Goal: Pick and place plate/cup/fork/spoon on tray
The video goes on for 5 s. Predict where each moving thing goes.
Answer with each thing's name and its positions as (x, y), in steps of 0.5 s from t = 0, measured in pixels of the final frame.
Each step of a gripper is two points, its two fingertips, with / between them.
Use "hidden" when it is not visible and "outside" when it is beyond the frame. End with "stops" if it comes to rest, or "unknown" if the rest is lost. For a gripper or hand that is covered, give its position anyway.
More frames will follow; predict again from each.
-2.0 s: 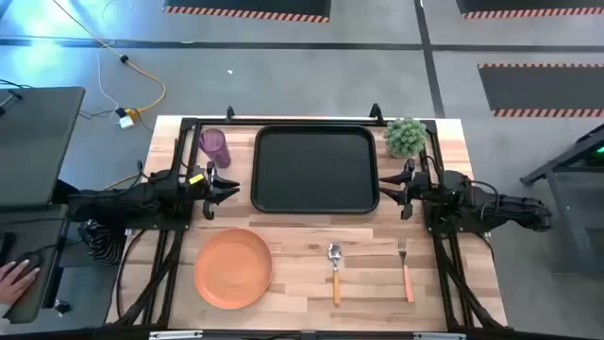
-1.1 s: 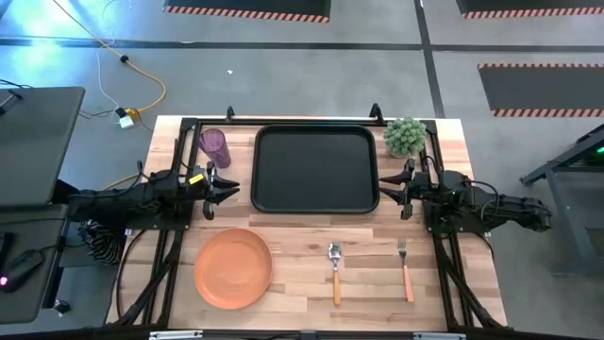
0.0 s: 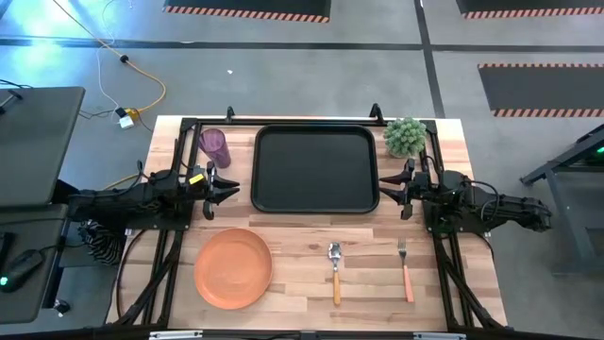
robot's left gripper: (239, 185)/(239, 189) (239, 185)/(239, 189) (239, 185)/(239, 189) (239, 185)/(239, 189) (239, 185)/(239, 189) (238, 179)/(239, 183) (237, 175)/(238, 179) (232, 166)/(233, 169) (232, 164)/(232, 167) (231, 162)/(231, 164) (230, 159)/(230, 161)
robot's right gripper: (378, 188)/(379, 181) (378, 188)/(379, 181) (378, 188)/(379, 181) (378, 188)/(379, 181) (379, 186)/(379, 181) (383, 180)/(382, 175) (417, 165)/(412, 160) (423, 157)/(419, 155) (388, 186)/(389, 189) (384, 220)/(387, 222) (388, 251)/(394, 253)

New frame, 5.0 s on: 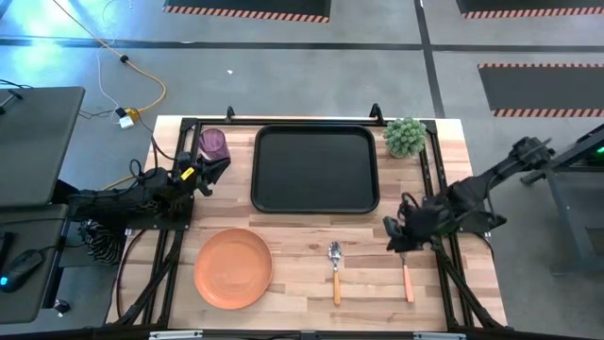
fork with pink handle: (406, 270) (406, 270) (406, 270) (406, 270) (406, 271) (406, 271) (405, 270) (386, 251) (355, 224) (333, 184) (351, 160)
robot's right gripper: (388, 251)/(394, 253) (396, 271)/(403, 272) (404, 268)/(411, 268) (401, 269)/(407, 269) (403, 272)/(409, 272) (404, 274)/(404, 274) (400, 273)/(401, 273) (379, 257)/(379, 257) (352, 226)/(352, 226) (330, 186)/(330, 186) (348, 160)/(348, 160)

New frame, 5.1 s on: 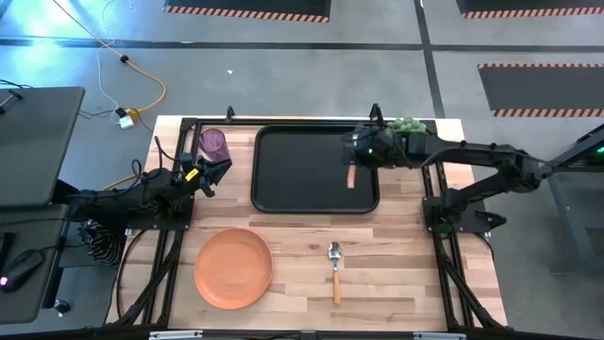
fork with pink handle: (353, 157) (360, 162) (360, 170) stops
robot's left gripper: (231, 161)/(232, 163) (231, 161)/(232, 163) (231, 161)/(232, 163) (231, 161)/(232, 163) (231, 161)/(232, 163) (231, 161)/(232, 163) (231, 161)/(232, 163) (226, 162)/(226, 164) (218, 162)/(219, 165) (225, 153)/(227, 157) (225, 135)/(229, 142)
robot's right gripper: (352, 158)/(352, 158) (357, 164)/(357, 164) (356, 174)/(356, 174) (358, 176)/(358, 176) (358, 176)/(358, 176) (357, 175)/(359, 175) (356, 173)/(359, 173) (354, 164)/(357, 164) (351, 166)/(354, 166) (349, 172)/(352, 171) (349, 174)/(351, 174)

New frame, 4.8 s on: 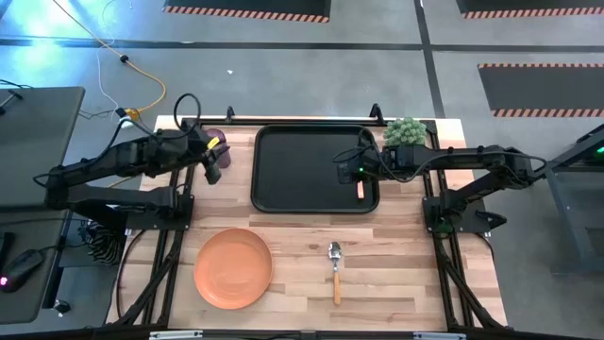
purple plastic cup: (215, 148) (215, 148) (215, 148) (215, 148) (215, 148) (215, 147) (216, 146) (216, 144) (236, 134) (256, 125) (267, 127)
robot's left gripper: (226, 140)/(229, 145) (221, 134)/(225, 141) (219, 136)/(224, 141) (218, 141)/(224, 144) (220, 143)/(226, 146) (222, 145)/(223, 145) (222, 146)/(223, 146) (223, 144)/(223, 144) (239, 110)/(239, 110) (257, 116)/(257, 116) (269, 135)/(269, 136)

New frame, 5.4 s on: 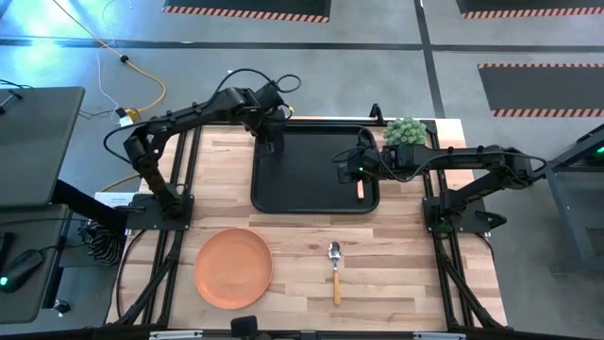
robot's left gripper: (271, 138)/(271, 138) (271, 139)/(271, 139) (270, 137)/(270, 137) (270, 137)/(270, 138) (269, 136)/(270, 139) (268, 130)/(270, 135) (266, 128)/(267, 133) (251, 129)/(253, 133) (236, 127)/(239, 132) (229, 145)/(231, 150) (221, 166)/(224, 170)
robot's right gripper: (348, 172)/(351, 172) (348, 172)/(351, 172) (348, 172)/(351, 172) (348, 172)/(351, 172) (348, 172)/(351, 172) (348, 172)/(351, 172) (348, 172)/(351, 172) (347, 181)/(349, 180) (345, 207)/(348, 207) (334, 222)/(336, 222) (315, 217)/(317, 217)

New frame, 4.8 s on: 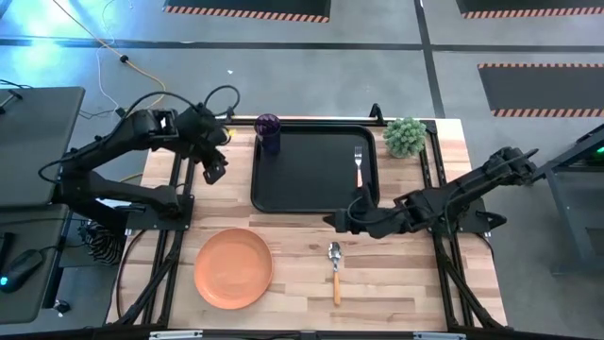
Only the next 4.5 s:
robot's left gripper: (224, 158)/(226, 163) (220, 173)/(222, 176) stops
robot's right gripper: (324, 219)/(325, 219) (314, 215)/(314, 214) (330, 226)/(333, 224) (336, 249)/(339, 248) (337, 266)/(341, 265) (334, 275)/(343, 273) (331, 279)/(340, 276) (330, 278)/(339, 275) (333, 278)/(335, 277) (334, 277)/(334, 277)

